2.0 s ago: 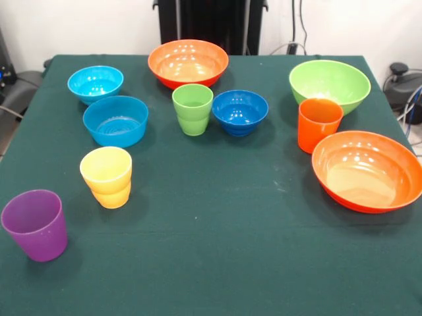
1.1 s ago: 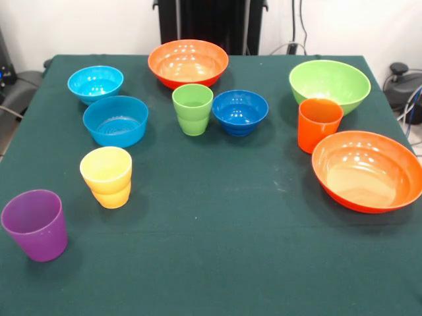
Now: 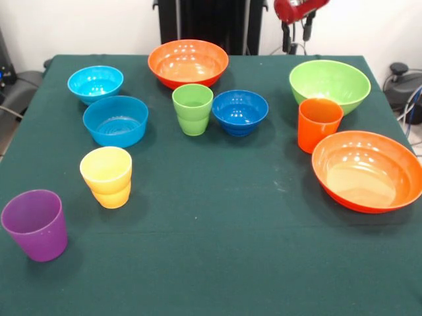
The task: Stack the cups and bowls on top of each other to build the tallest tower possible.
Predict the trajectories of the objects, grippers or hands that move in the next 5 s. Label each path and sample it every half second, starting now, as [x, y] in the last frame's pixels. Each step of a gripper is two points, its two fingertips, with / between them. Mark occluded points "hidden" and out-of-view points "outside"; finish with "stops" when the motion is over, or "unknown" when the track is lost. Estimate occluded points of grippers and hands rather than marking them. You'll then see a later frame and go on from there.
gripper: [307, 42]/[292, 50] [310, 44]/[296, 53] [318, 47]/[303, 56] [335, 53]/[320, 61] [362, 67]/[345, 75] [383, 75]/[365, 83] [395, 92]/[378, 101] [397, 100]/[380, 109] [390, 104]/[373, 114] [389, 108]/[373, 118] [395, 109]/[379, 119]

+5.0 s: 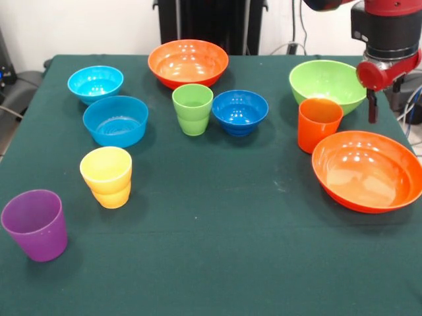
gripper: [395, 109]/[379, 119] [411, 108]/[398, 119] [411, 109]/[400, 122] [409, 117]/[399, 130] [406, 120]/[398, 132] [406, 124]/[399, 136] [405, 133]/[398, 144] [401, 140]/[394, 152] [396, 141]/[389, 153] stops

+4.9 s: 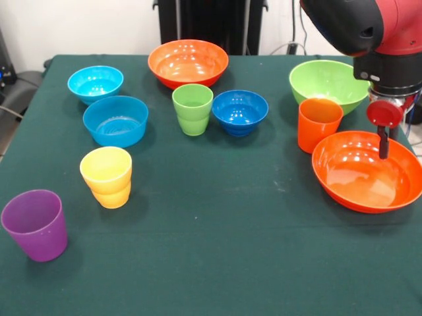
wide orange bowl: [367, 172] [367, 172] [367, 172] [368, 172] [374, 169] [374, 169] [377, 172] [382, 176] [384, 179] [384, 181] [367, 182]
gripper: [394, 142]/[387, 154] [394, 142]/[387, 154] [392, 141]/[385, 153] [391, 141]/[384, 154] [389, 147]/[388, 149] [389, 147]/[388, 149] [396, 148]/[395, 150] [402, 147]/[402, 148] [404, 147]/[404, 147] [403, 148]/[403, 148] [398, 149]/[398, 149]

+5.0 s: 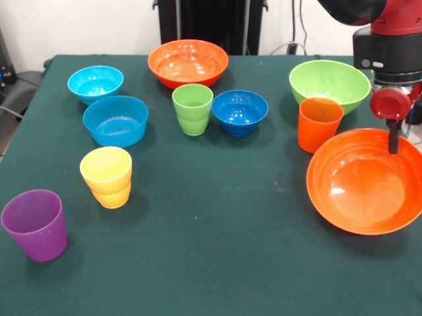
wide orange bowl: [367, 182] [363, 182] [352, 191] [347, 206] [344, 207] [335, 201] [309, 198] [278, 199] [256, 197] [241, 189] [226, 180]
gripper: [398, 149]/[398, 149] [395, 150]/[395, 150] [384, 158]/[384, 158] [377, 170]/[377, 170] [377, 172]/[377, 172] [375, 165]/[375, 165] [353, 164]/[353, 164] [325, 167]/[325, 167] [304, 167]/[304, 167] [290, 162]/[290, 162] [270, 155]/[270, 155]

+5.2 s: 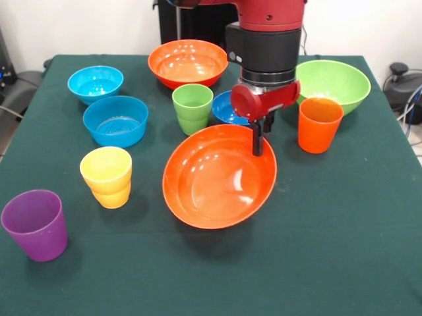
wide orange bowl: [220, 176] [207, 172] [209, 171] [213, 167] [219, 167] [229, 170] [233, 172] stops
gripper: [263, 152]/[263, 152] [251, 150]/[251, 150] [252, 148]/[252, 148] [255, 143]/[255, 143] [260, 146]/[260, 146] [270, 149]/[268, 150] [280, 146]/[264, 155] [280, 146]/[264, 155] [286, 141]/[269, 150] [295, 135]/[278, 144] [304, 129]/[286, 138]

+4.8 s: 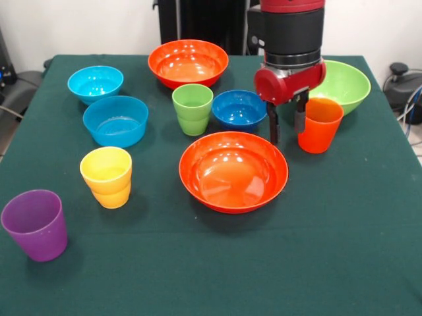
gripper: [299, 132]/[282, 141] [315, 121]/[296, 131] [324, 112]/[306, 122] [322, 108]/[305, 118] [321, 111]/[305, 121] [320, 113]/[305, 124] [326, 113]/[312, 123] [331, 111]/[318, 123] [332, 114]/[319, 126] [332, 116]/[319, 128] [332, 118]/[319, 129]

